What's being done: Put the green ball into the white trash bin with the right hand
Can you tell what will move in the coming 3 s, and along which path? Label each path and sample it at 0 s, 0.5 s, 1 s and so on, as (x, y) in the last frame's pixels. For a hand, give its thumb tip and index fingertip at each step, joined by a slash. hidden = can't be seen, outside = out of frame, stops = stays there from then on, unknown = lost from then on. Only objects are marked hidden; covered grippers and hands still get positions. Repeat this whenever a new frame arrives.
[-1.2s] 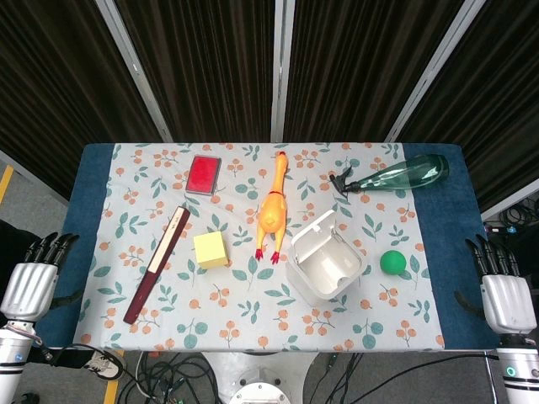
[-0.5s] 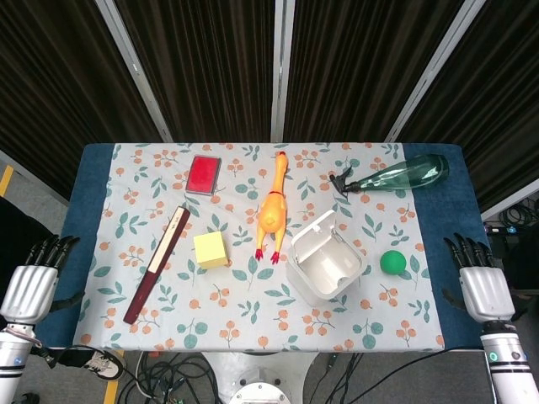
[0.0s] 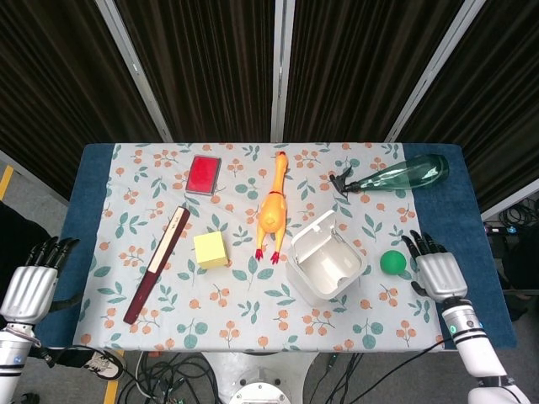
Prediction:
green ball: (392, 263) (392, 263) (392, 262) (401, 248) (378, 244) (339, 263) (321, 252)
left hand: (82, 296)/(79, 240) (82, 298)/(78, 242) (88, 298)/(85, 244) (88, 298)/(86, 244) (91, 299)/(90, 245) (87, 300)/(83, 247) (88, 300)/(84, 247)
right hand: (413, 283)/(403, 237) (393, 279)/(381, 240) (390, 275)/(380, 248) (398, 263)/(388, 235) (378, 260)/(363, 230) (342, 279)/(323, 251) (353, 279)/(328, 239)

